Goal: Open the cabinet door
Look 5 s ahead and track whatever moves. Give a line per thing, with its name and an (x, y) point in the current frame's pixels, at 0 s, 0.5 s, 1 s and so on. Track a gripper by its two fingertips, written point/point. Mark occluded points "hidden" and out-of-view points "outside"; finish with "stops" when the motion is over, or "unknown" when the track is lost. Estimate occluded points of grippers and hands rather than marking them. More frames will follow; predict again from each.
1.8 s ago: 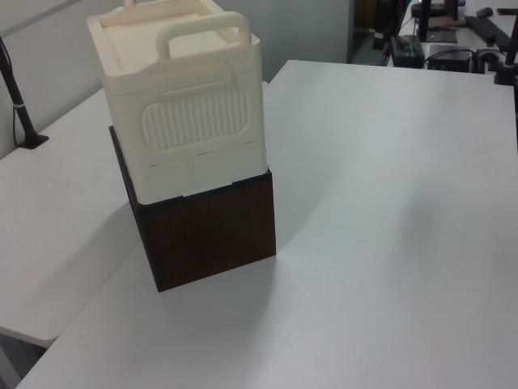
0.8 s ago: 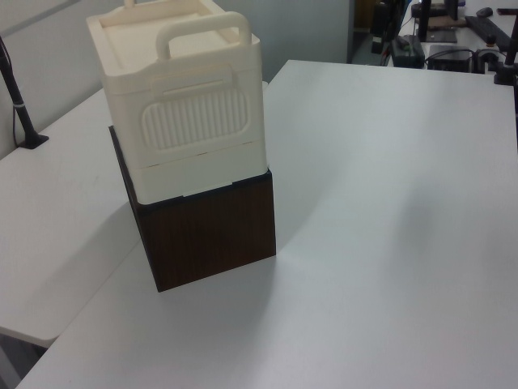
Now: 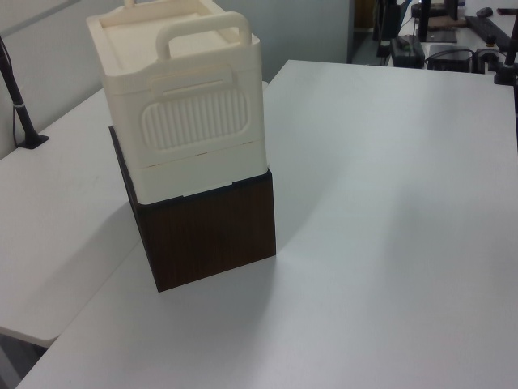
cream plastic cabinet door: hidden hidden hidden hidden hidden hidden hidden (241, 81) (252, 79) (264, 73) (271, 69)
gripper: (379, 38)/(383, 54) (362, 44)/(371, 58) (320, 56)/(327, 65) (295, 56)/(302, 65) (272, 66)/(279, 76) (260, 74)/(266, 83) (259, 79)/(260, 82) (260, 79)/(262, 82) (283, 74)/(285, 77) (312, 69)/(314, 72) (329, 61)/(333, 69)

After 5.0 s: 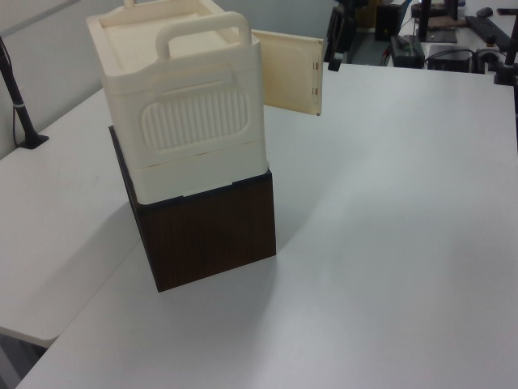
cream plastic cabinet door: (271, 69) (273, 66) (273, 66) (274, 65) (274, 65) (275, 62) (275, 57) (272, 51) (266, 48) stops
gripper: (329, 61)/(333, 69) (322, 45)/(324, 57) (324, 37)/(325, 48) (335, 2)/(331, 10) (326, 21)/(320, 27) (322, 33)/(315, 42) (331, 28)/(322, 38) (330, 15)/(317, 23) outside/(330, 2) outside/(387, 9) (408, 23)/(400, 35)

